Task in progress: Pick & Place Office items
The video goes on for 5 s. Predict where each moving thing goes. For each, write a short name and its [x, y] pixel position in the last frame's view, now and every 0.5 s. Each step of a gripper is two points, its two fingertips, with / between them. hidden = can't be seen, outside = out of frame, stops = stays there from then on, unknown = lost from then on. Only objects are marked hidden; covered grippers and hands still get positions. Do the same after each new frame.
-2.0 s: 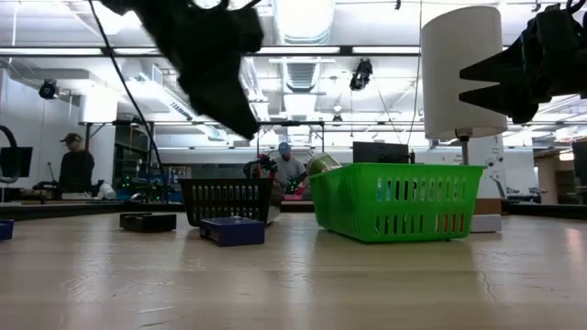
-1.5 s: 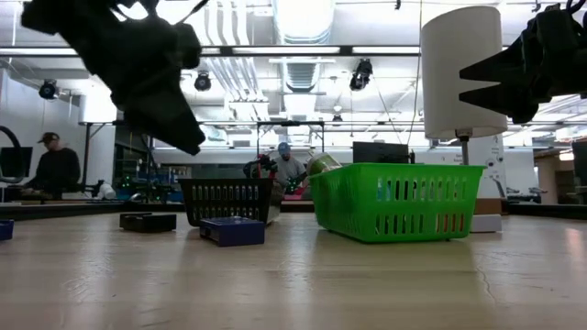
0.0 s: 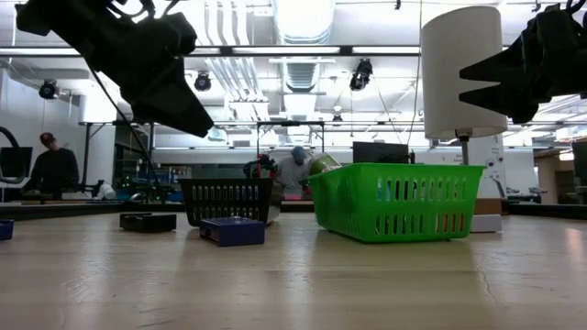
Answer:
robot's left gripper: [207, 134]/[211, 126] [200, 139]/[205, 136] [202, 134]/[206, 136] [189, 133]/[198, 131] [161, 143]/[174, 138] [143, 163]/[159, 158] [159, 139]/[167, 137] [158, 140]/[165, 137] [180, 159]/[173, 164] [167, 199]/[145, 209] [166, 188]/[136, 194]

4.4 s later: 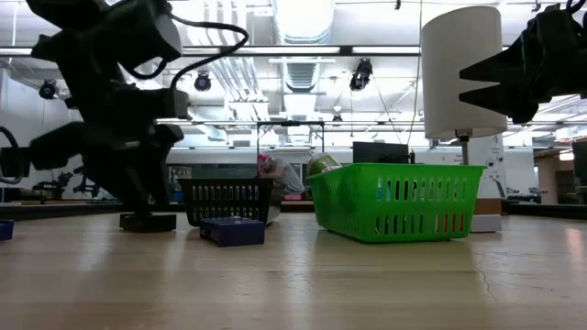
small black box: [148, 222] [148, 222] [147, 222] [147, 223] [146, 214] [143, 194] [141, 174] [172, 137] [202, 134] [219, 156] [231, 181]
robot's left gripper: [166, 203]/[146, 213] [165, 184]/[136, 190] [166, 213]/[134, 222] [166, 224]/[134, 235] [163, 225]/[145, 232] [161, 222]/[144, 228] [165, 181]/[151, 184] [188, 132]/[182, 132] [214, 128]/[212, 128] [245, 144]/[242, 145] [249, 179]/[244, 181]

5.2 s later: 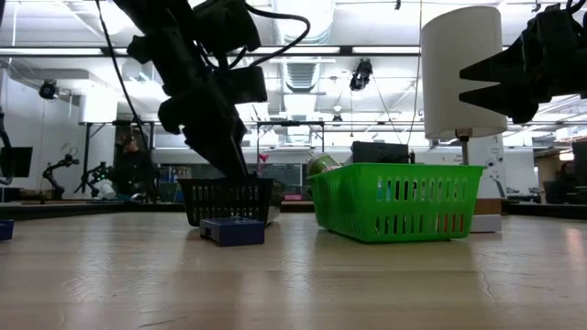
small black box: [235, 190] [234, 198] [233, 207] [233, 213] hidden hidden hidden hidden hidden hidden hidden
robot's left gripper: [248, 184]/[243, 184] [244, 193]/[240, 192] [244, 194]/[241, 193] [232, 175]/[236, 171] [180, 144]/[197, 134] [120, 145]/[149, 132] [49, 159]/[91, 147] outside/[20, 184] outside/[3, 208] outside outside

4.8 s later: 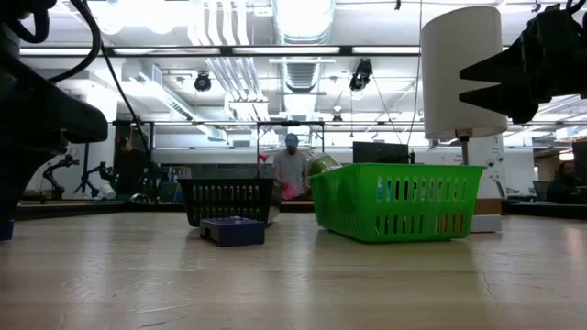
small blue box: [0, 230] [0, 229] [10, 220] [63, 179] [151, 140] [220, 130] [234, 169] hidden hidden hidden hidden
robot's left gripper: outside outside outside [11, 202]/[47, 195] [159, 143]/[177, 136] [223, 133]/[235, 126] [238, 171]/[246, 166] [230, 209]/[239, 206] [240, 195]/[251, 190] [267, 127]/[263, 119] [264, 99]/[232, 101]

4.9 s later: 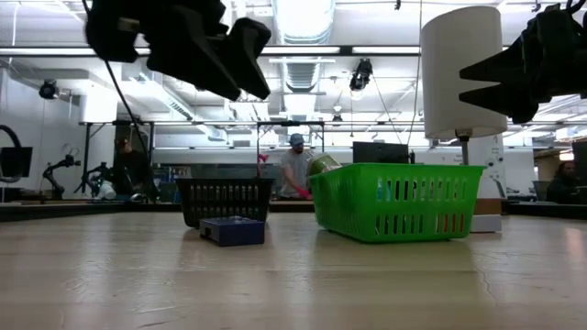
small blue box: [232, 231] [232, 231] [232, 231] [232, 231] [233, 231] [235, 231] [237, 228] [249, 138] [235, 127] [235, 161] [233, 192]
robot's left gripper: [267, 97]/[238, 98] [262, 138]/[219, 144] [256, 198]/[207, 211] [257, 204]/[210, 218] [250, 228]/[204, 243] [251, 231]/[218, 242] [252, 226]/[223, 235] [265, 142]/[246, 143] [243, 130]/[243, 128] [240, 159]/[243, 156] [238, 185]/[241, 184]

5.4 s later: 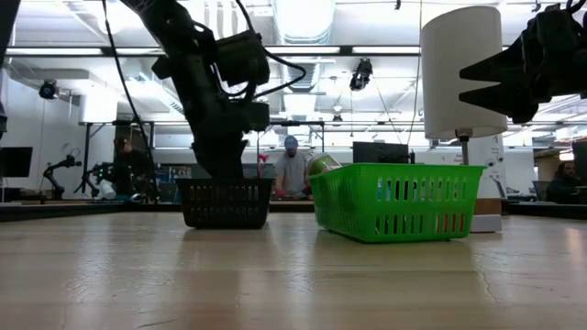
robot's left gripper: [238, 200]/[241, 200] [240, 197]/[245, 196] [245, 166]/[250, 161] [283, 131]/[285, 126] [296, 128]/[300, 124] [310, 168]/[316, 165] [326, 184]/[329, 184] [335, 197]/[338, 198] [331, 205]/[334, 204] [326, 216]/[328, 215] [326, 221]/[328, 221]

